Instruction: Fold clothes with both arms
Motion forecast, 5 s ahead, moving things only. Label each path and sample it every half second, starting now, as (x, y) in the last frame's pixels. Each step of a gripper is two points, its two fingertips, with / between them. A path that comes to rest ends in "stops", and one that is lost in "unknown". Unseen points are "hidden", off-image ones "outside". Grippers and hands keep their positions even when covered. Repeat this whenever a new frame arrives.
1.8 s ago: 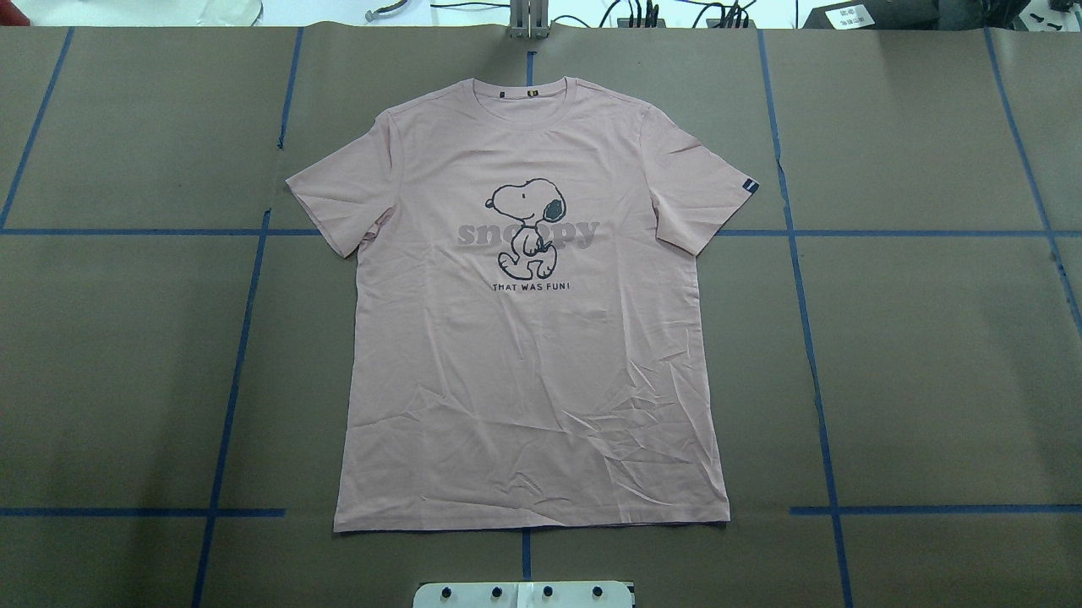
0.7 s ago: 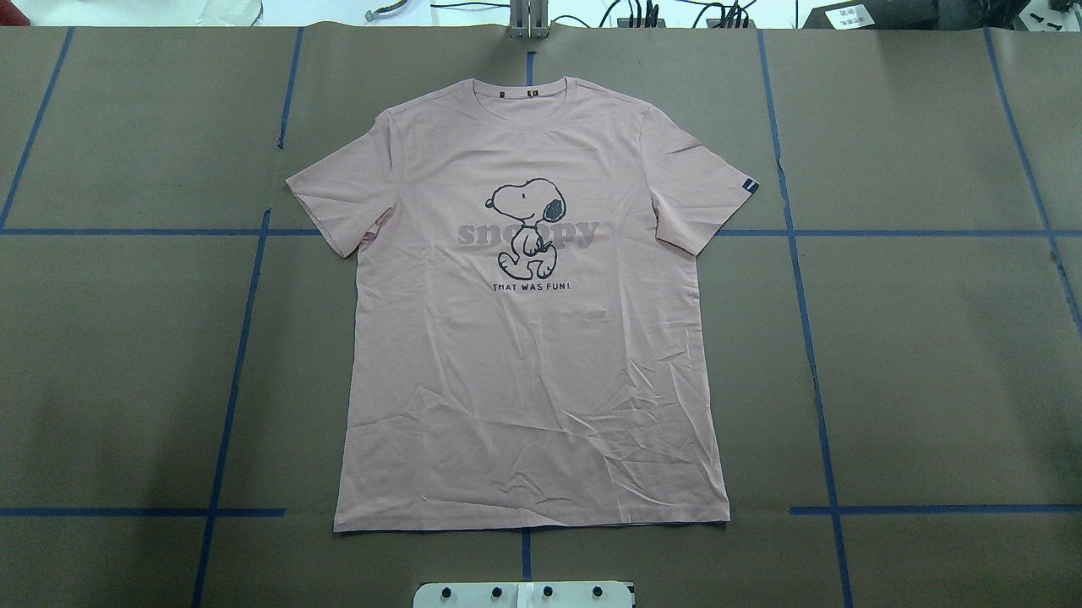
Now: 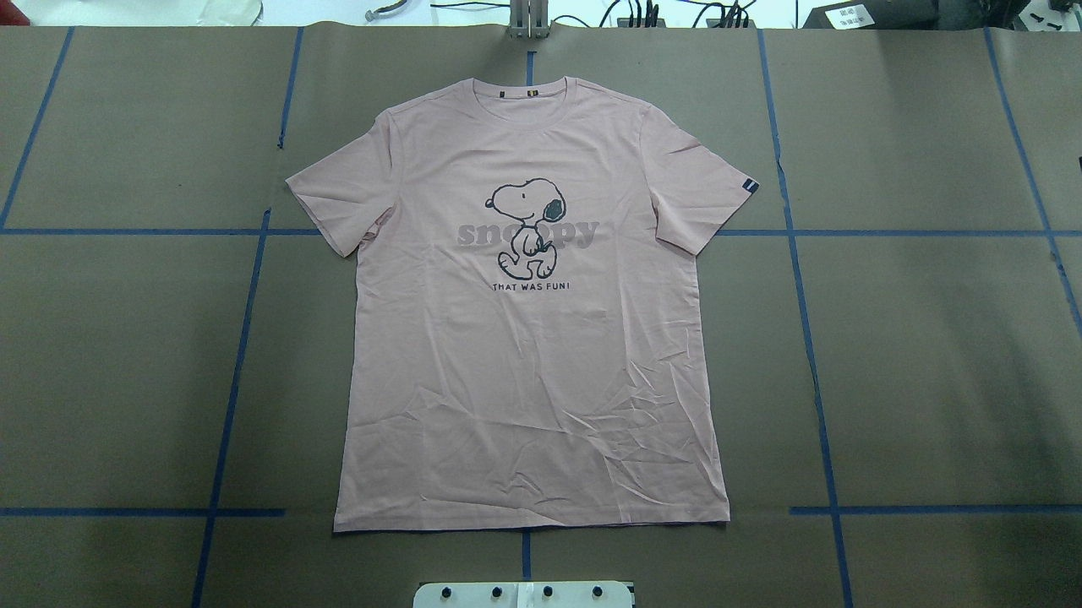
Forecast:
robot's right gripper: (1078, 166)/outside (882, 131)/(943, 128) (755, 159)/(805, 159) (737, 170)/(775, 170) (734, 180)/(767, 180) (732, 185)/(761, 185) (734, 187)/(759, 186) (731, 176)/(732, 176) (679, 165)/(680, 165) (613, 171)/(616, 172) (581, 167)/(626, 171)

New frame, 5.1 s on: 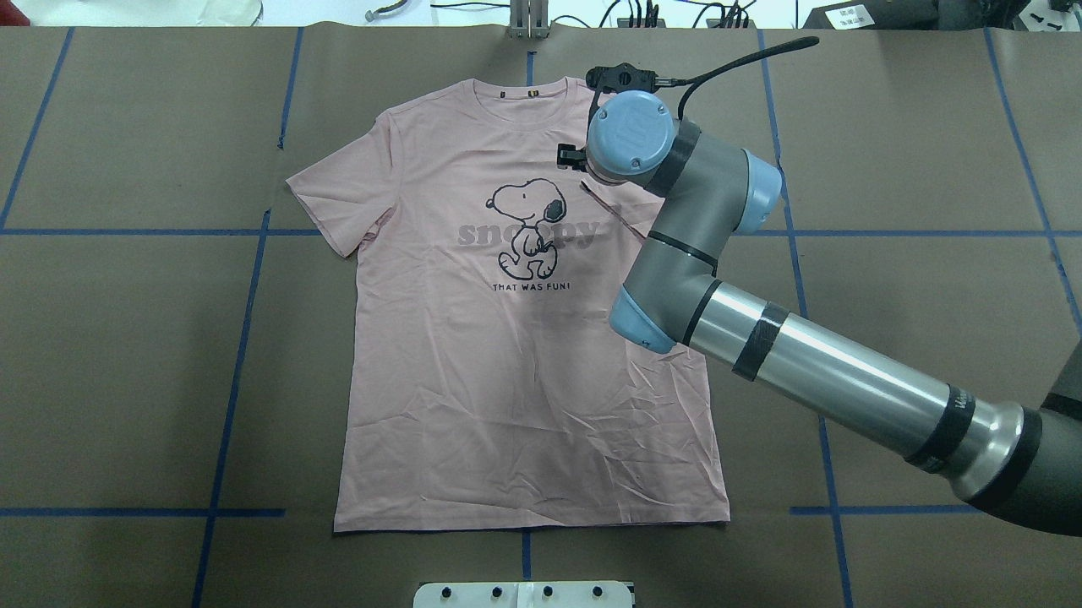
robot's left gripper: outside outside/(21, 134) (116, 123)/(161, 129) (231, 140)/(269, 141) (274, 167)/(306, 166) (279, 167)/(310, 167) (286, 175)/(314, 175) (292, 183)/(316, 183) (312, 176)/(313, 176) (345, 167)/(347, 167) (410, 177)/(411, 177)
robot's right gripper: (581, 165)/(630, 168) (672, 142)/(732, 138) (847, 138)/(903, 124) (909, 144)/(963, 127) stops

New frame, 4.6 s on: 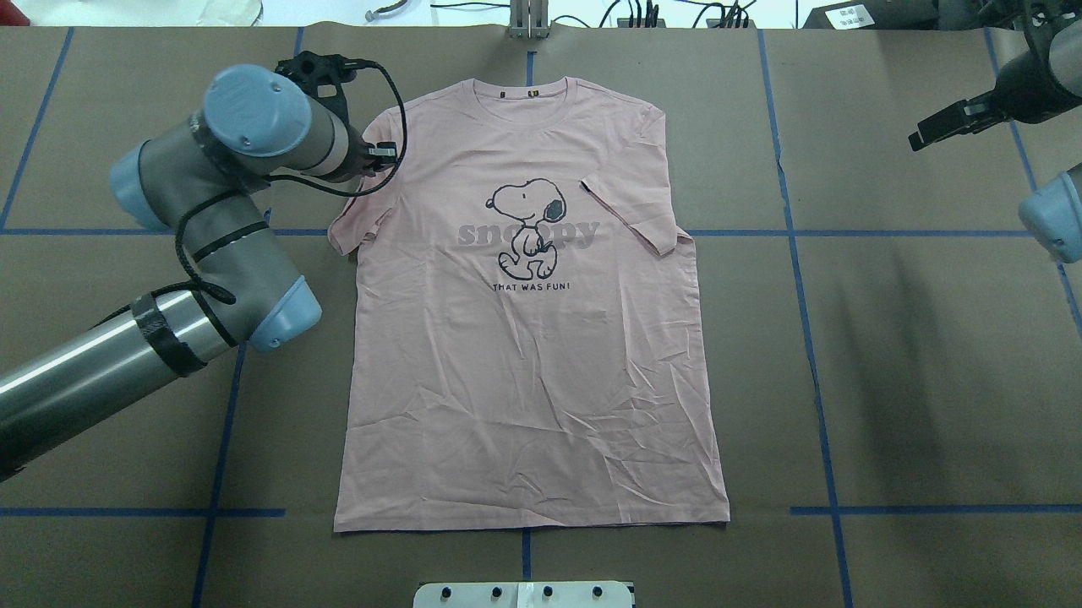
robot's left gripper: (368, 171)/(370, 171) (415, 176)/(416, 176) (419, 172)/(444, 169) (389, 186)/(450, 183) (382, 258)/(445, 259) (362, 374)/(426, 373) (344, 493)/(400, 486) (340, 518)/(382, 513) (325, 520)/(368, 514) (332, 521)/(361, 517) (337, 521)/(360, 519)
robot's right gripper: (911, 144)/(967, 128) (910, 144)/(965, 128) (907, 142)/(962, 127) (847, 170)/(906, 167) (735, 290)/(797, 295) (686, 414)/(750, 421) (683, 473)/(746, 480) stops

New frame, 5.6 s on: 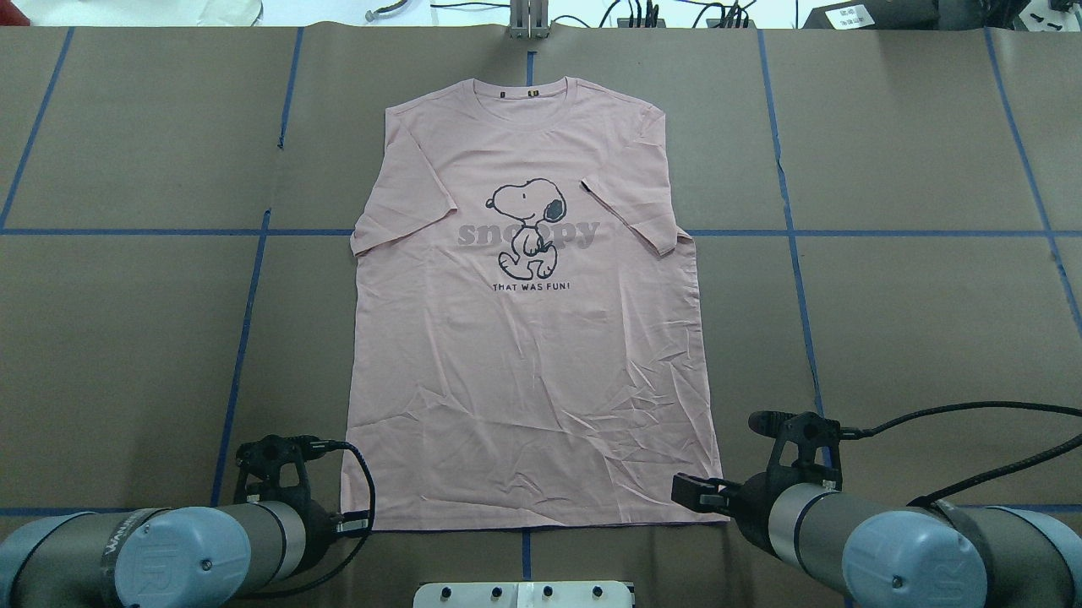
pink Snoopy t-shirt: (529, 314) (529, 314) (529, 314) (529, 314) (529, 314) (529, 315) (529, 316) (534, 349) (531, 408) (528, 354) (526, 300)
robot's left gripper: (348, 520)/(349, 520) (352, 520)/(354, 520) (353, 521)/(355, 521) (354, 523)/(355, 522) (354, 522)/(355, 522) (355, 522)/(356, 521) (356, 520)/(357, 520) (321, 547)/(322, 547) (294, 511)/(296, 511) (321, 322)/(323, 322) (322, 232)/(323, 232)
robot's right gripper: (679, 481)/(743, 488) (695, 502)/(739, 512) (707, 512)/(741, 521) (709, 512)/(741, 520) (718, 514)/(728, 517) (718, 514)/(719, 515) (722, 513)/(722, 514) (759, 541)/(760, 541) (783, 534)/(784, 534) (711, 400)/(712, 400) (718, 264)/(719, 264)

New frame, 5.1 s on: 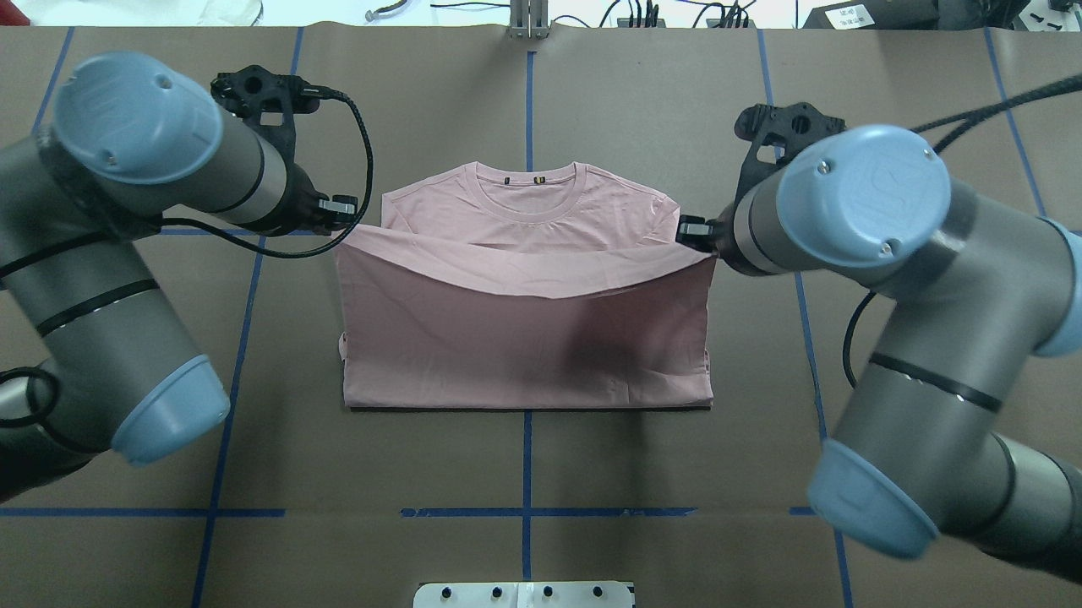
robot's left gripper: (324, 228)/(326, 228) (341, 195)/(342, 195) (353, 189)/(354, 189) (357, 197)/(358, 197) (358, 199)/(359, 199) (342, 195)/(372, 199) (295, 230)/(354, 238) (302, 314)/(353, 316) (330, 360)/(367, 360) (336, 369)/(369, 370) (348, 371)/(360, 371)
robot's right gripper: (717, 254)/(718, 254) (697, 199)/(697, 199) (677, 194)/(677, 194) (682, 195)/(682, 196) (692, 187)/(692, 187) (681, 185)/(705, 188) (694, 183)/(755, 182) (702, 187)/(764, 186) stops

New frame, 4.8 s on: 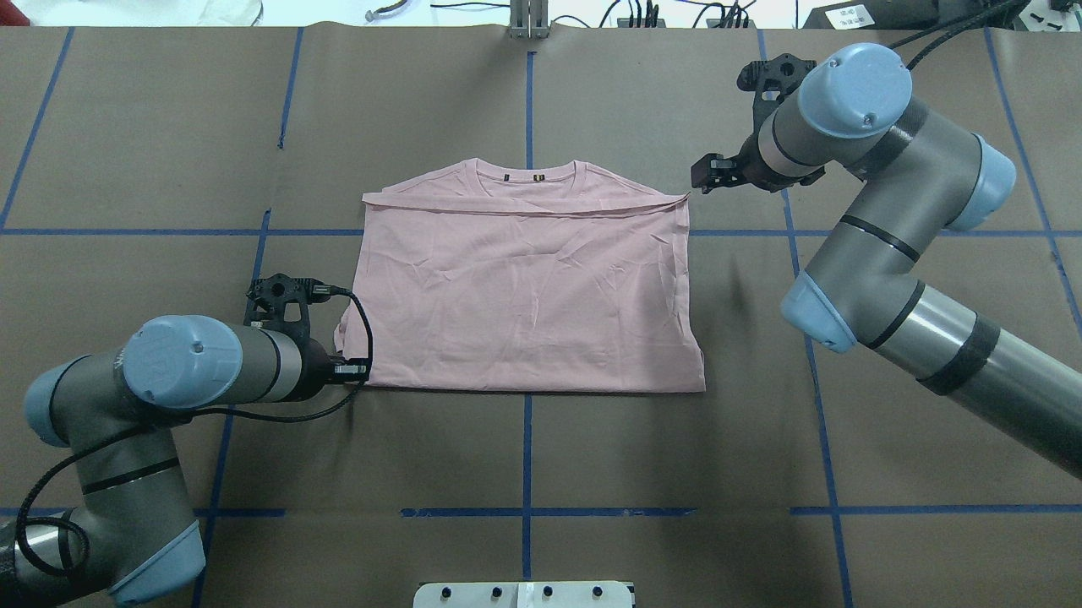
pink Snoopy t-shirt: (521, 284) (519, 283) (512, 278) (479, 265) (446, 237) (437, 232) stops
robot's left gripper: (341, 371)/(366, 371) (352, 371)/(352, 372) (333, 345)/(334, 345) (287, 244)/(287, 244) (284, 153)/(285, 153) (271, 129)/(286, 134) (259, 123)/(310, 143) stops
robot's right gripper: (704, 188)/(766, 187) (704, 189)/(766, 187) (704, 189)/(766, 188) (702, 192)/(764, 191) (701, 194)/(762, 194) (672, 194)/(733, 199) (576, 183)/(615, 195) (549, 210)/(581, 217) (556, 225)/(577, 228) (558, 227)/(579, 230) (564, 231)/(571, 232)

